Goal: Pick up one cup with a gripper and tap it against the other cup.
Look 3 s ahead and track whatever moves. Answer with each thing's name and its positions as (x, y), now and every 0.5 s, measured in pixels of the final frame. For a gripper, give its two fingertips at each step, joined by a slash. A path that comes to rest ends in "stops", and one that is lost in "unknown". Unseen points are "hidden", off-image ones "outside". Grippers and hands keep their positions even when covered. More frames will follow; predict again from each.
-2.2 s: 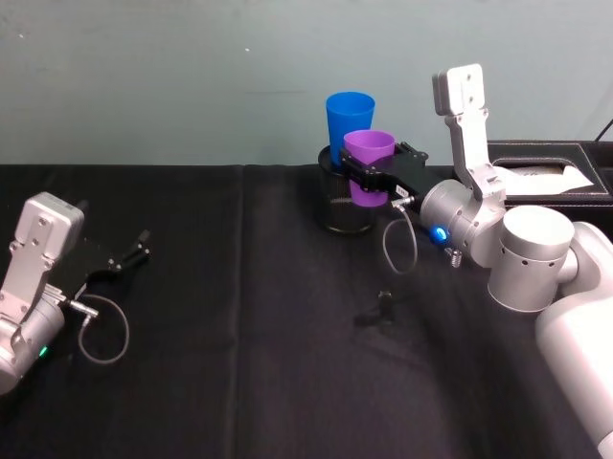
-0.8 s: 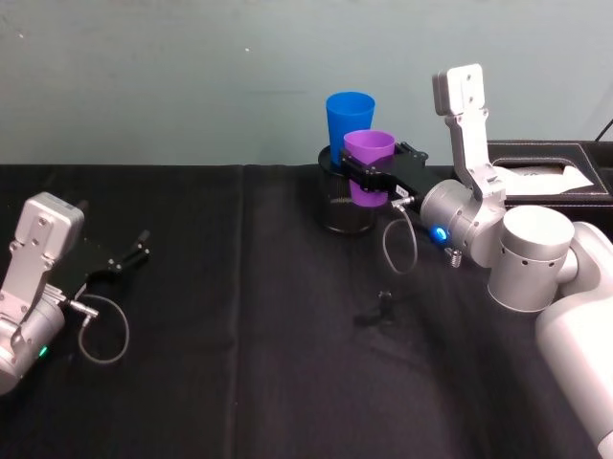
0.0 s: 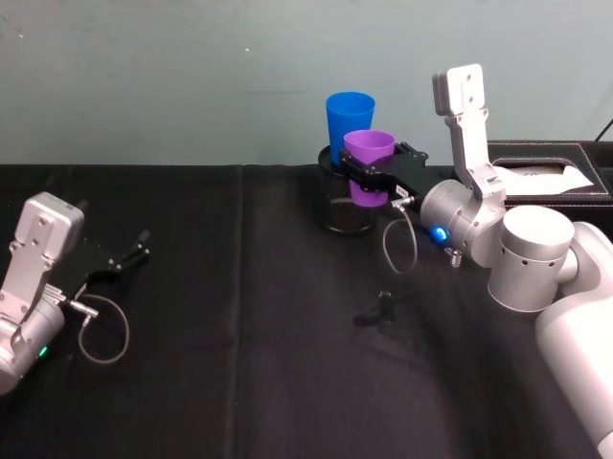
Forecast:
purple plastic cup: (369, 167) (366, 197) (367, 241) (362, 275) (368, 283) stops
robot's right gripper: (342, 155)/(378, 144) (337, 191)/(372, 175) (342, 235)/(378, 216) (332, 270)/(367, 250) (339, 231)/(389, 207) (439, 200)/(500, 189) (446, 203)/(506, 193)

